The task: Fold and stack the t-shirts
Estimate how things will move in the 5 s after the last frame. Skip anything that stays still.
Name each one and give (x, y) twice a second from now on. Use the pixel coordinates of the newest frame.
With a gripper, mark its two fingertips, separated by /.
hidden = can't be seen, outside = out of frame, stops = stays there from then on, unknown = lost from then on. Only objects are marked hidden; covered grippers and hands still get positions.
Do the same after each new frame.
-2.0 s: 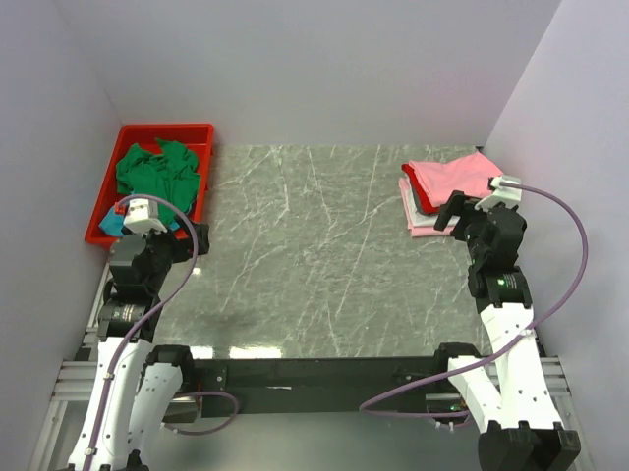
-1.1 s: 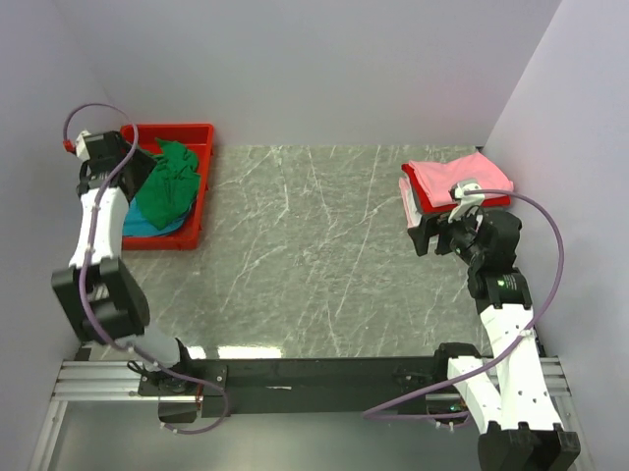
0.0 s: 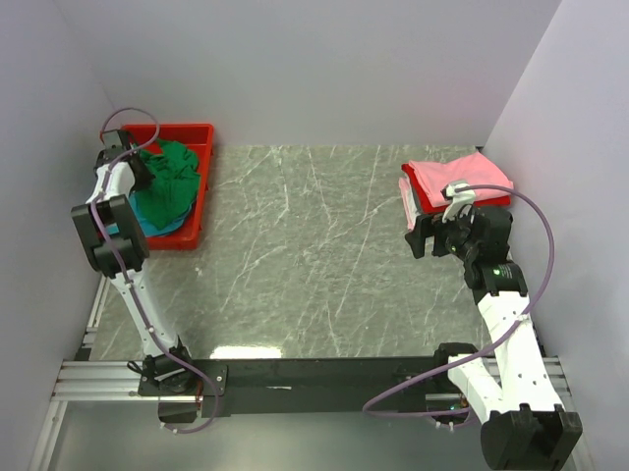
green t-shirt: (161, 181) (149, 157) (192, 116) (264, 172) (325, 199) (328, 232) (327, 235) (327, 235) (327, 235) (331, 234) (342, 223)
robot's left gripper: (148, 185)/(148, 185) (127, 117)/(127, 117) (167, 21)/(167, 21) (238, 5)/(238, 5) (328, 74)/(328, 74) (306, 152)/(326, 152) (234, 194)/(259, 196) (228, 239)/(253, 245) (238, 244)/(260, 250) (242, 247)/(263, 254) (271, 264)/(292, 270)
robot's right gripper: (406, 235)/(435, 226) (406, 235)/(435, 225) (407, 234)/(436, 225) (409, 234)/(438, 225) (410, 234)/(440, 225) (397, 250)/(419, 235) (369, 274)/(383, 256) (362, 255)/(376, 248) (363, 260)/(371, 257) (380, 233)/(380, 233) (401, 185)/(401, 185)

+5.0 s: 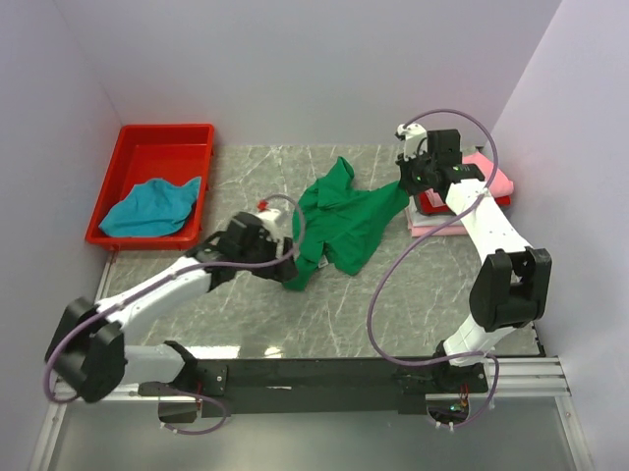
green t-shirt: (343, 222) (345, 220) (344, 210) (357, 231) (354, 243) (342, 253) (298, 236) (230, 196) (298, 220) (317, 249) (317, 249)
robot's left gripper: (275, 266)/(296, 273) (295, 265)/(311, 270) (301, 253)/(301, 253) (325, 302)/(325, 302) (371, 346)/(371, 346) (347, 327)/(347, 327) (250, 233)/(250, 233) (204, 148)/(204, 148) (354, 313)/(358, 316) (339, 270)/(363, 281) (242, 273)/(266, 263)
robot's right gripper: (401, 185)/(401, 185) (403, 180)/(403, 180) (404, 137)/(404, 137) (400, 102)/(400, 102) (369, 148)/(369, 148) (333, 144)/(333, 144) (308, 95)/(308, 95) (312, 77)/(312, 77) (351, 150)/(351, 150) (376, 173)/(392, 161) (361, 328)/(354, 307)

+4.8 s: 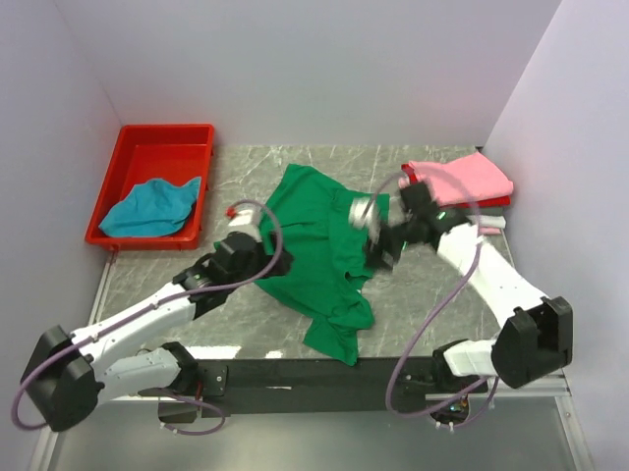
green t-shirt: (317, 249) (317, 249) (317, 249) (321, 256) (324, 262) (324, 263) (324, 263) (324, 263) (330, 259) (338, 253) (338, 252)
robot's left gripper: (266, 259)/(292, 257) (221, 280)/(241, 262) (232, 263)/(234, 260) (232, 252)/(232, 252) (241, 300)/(252, 291) (250, 236)/(268, 228) (256, 188)/(270, 183) (264, 199)/(276, 195) (239, 211)/(248, 205) (234, 199)/(247, 191) (263, 281)/(275, 275)
robot's right gripper: (362, 267)/(364, 248) (338, 332)/(330, 314) (346, 316)/(346, 316) (415, 298)/(415, 298) (442, 301)/(444, 279) (369, 257)/(376, 240) (332, 212)/(341, 206) (335, 225)/(342, 220) (361, 201)/(361, 201) (385, 179)/(403, 171) (401, 288)/(403, 267)

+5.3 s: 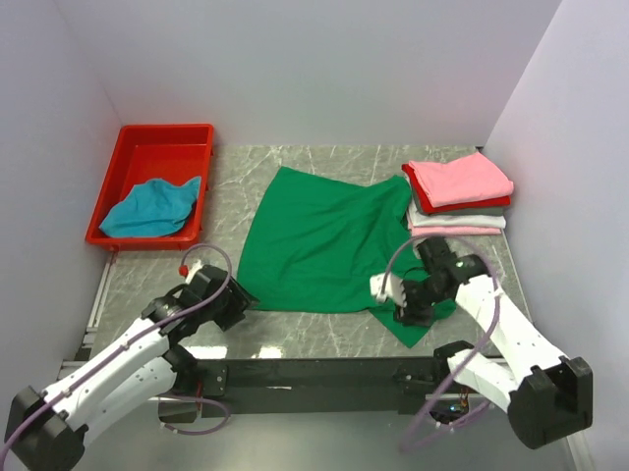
green t-shirt: (338, 252) (338, 252) (338, 252) (336, 250) (335, 248) (336, 248) (331, 243) (313, 227) (280, 209) (301, 215) (310, 115)
robot's left gripper: (244, 315)/(257, 301) (240, 304)/(253, 288) (237, 300)/(248, 285) (238, 279)/(238, 279) (232, 299)/(243, 285) (234, 312)/(243, 300) (237, 286)/(237, 286) (199, 199)/(199, 199) (126, 127)/(126, 127) (180, 104)/(180, 104) (175, 23)/(175, 23)
robot's right gripper: (403, 325)/(401, 305) (414, 335)/(407, 316) (406, 340)/(401, 330) (395, 312)/(395, 312) (392, 292)/(392, 292) (390, 297)/(390, 297) (393, 301)/(393, 301) (402, 222)/(402, 222) (460, 126)/(460, 126) (417, 89)/(417, 89) (455, 18)/(455, 18)

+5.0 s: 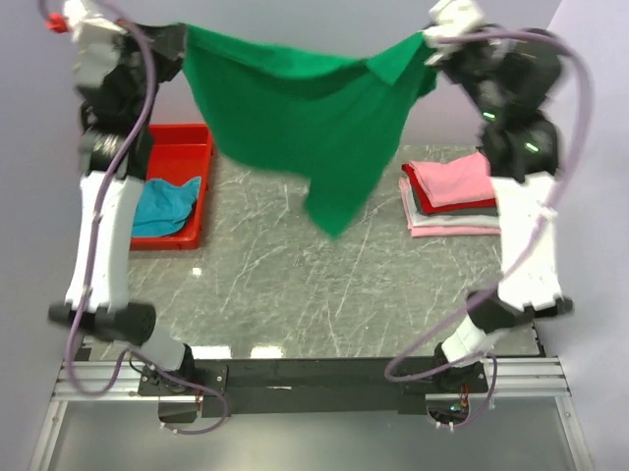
green t-shirt: (310, 114) (314, 148) (318, 182) (322, 217) (326, 251) (327, 259) stops
robot's left gripper: (180, 24)/(180, 24) (198, 149)/(198, 149) (242, 286)/(242, 286) (234, 305)/(236, 303) (220, 264)/(240, 257) (225, 191)/(237, 185) (217, 193)/(230, 190) (219, 200)/(229, 198) (221, 198)/(228, 196) (216, 191)/(225, 190) (216, 191)/(222, 191)
robot's right gripper: (444, 23)/(444, 23) (445, 163)/(445, 163) (421, 308)/(421, 308) (422, 311)/(420, 303) (414, 280)/(416, 261) (388, 218)/(396, 209) (377, 197)/(384, 193) (376, 192)/(383, 189) stops

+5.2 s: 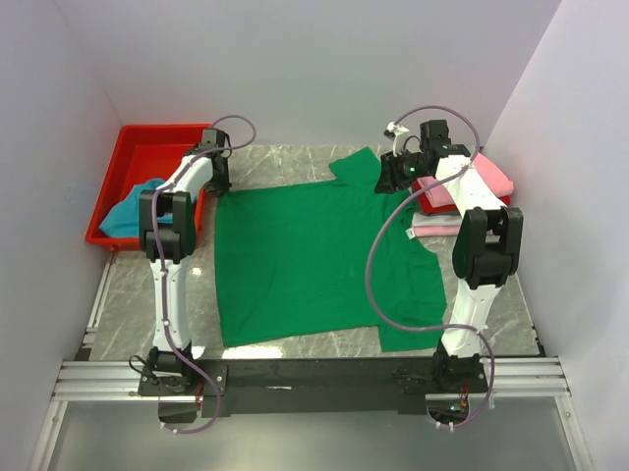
robot's left gripper: (217, 193)/(222, 192) (221, 193)/(221, 193) (217, 195)/(217, 195) (214, 185)/(214, 185) (214, 186)/(214, 186) (214, 190)/(214, 190) (213, 187)/(213, 187) (213, 191)/(213, 191) (208, 193)/(208, 193) (208, 197)/(208, 197) (210, 199)/(210, 199)
robot's right gripper: (375, 191)/(382, 187) (375, 191)/(381, 187) (375, 188)/(381, 184) (376, 175)/(383, 173) (377, 176)/(385, 172) (386, 168)/(395, 164) (372, 189)/(380, 185) (376, 203)/(377, 202) (368, 236)/(368, 236) (374, 171)/(383, 167) (374, 186)/(383, 183)

